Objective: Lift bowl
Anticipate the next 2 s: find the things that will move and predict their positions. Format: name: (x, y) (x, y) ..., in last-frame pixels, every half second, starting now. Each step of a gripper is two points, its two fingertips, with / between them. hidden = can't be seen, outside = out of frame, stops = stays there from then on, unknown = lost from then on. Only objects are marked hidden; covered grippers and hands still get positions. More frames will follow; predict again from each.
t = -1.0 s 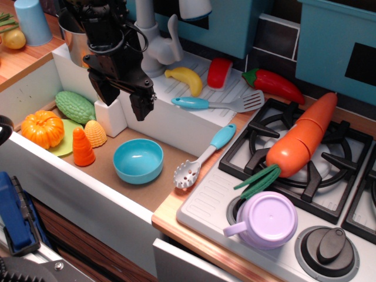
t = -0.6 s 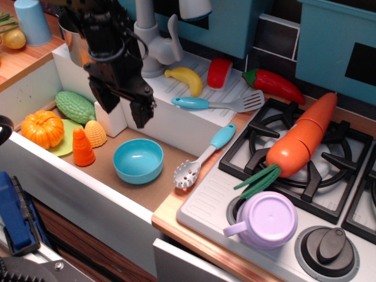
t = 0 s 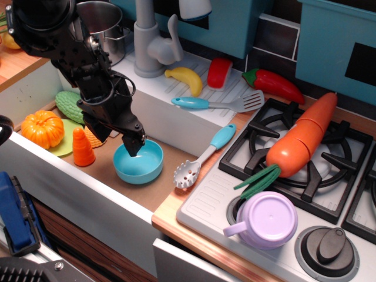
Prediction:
teal bowl: (138, 161) (136, 160) (135, 160) (134, 150) (142, 142)
black robot gripper: (103, 142)/(133, 156) (105, 145)/(127, 157) (107, 148)/(121, 157) (116, 147)/(119, 149) (122, 138)/(125, 140)

